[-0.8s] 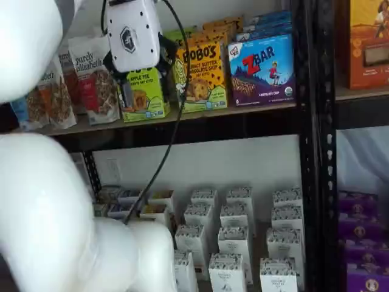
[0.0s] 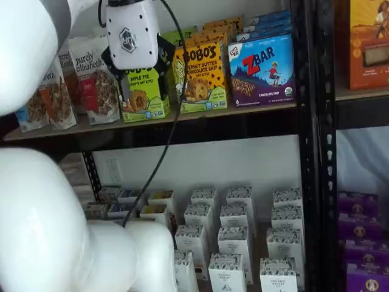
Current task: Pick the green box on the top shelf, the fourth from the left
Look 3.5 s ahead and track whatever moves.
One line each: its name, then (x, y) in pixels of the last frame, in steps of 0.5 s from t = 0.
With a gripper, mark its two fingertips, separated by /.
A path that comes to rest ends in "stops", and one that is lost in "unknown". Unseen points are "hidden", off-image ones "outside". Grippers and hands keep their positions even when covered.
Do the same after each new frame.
white gripper with black fingers: (125, 106)/(163, 100) (124, 95)/(161, 90) (123, 84)/(159, 81) (123, 77)/(156, 73) (123, 69)/(155, 64) (117, 68)/(148, 63) (111, 67)/(142, 62) (106, 66)/(137, 61)

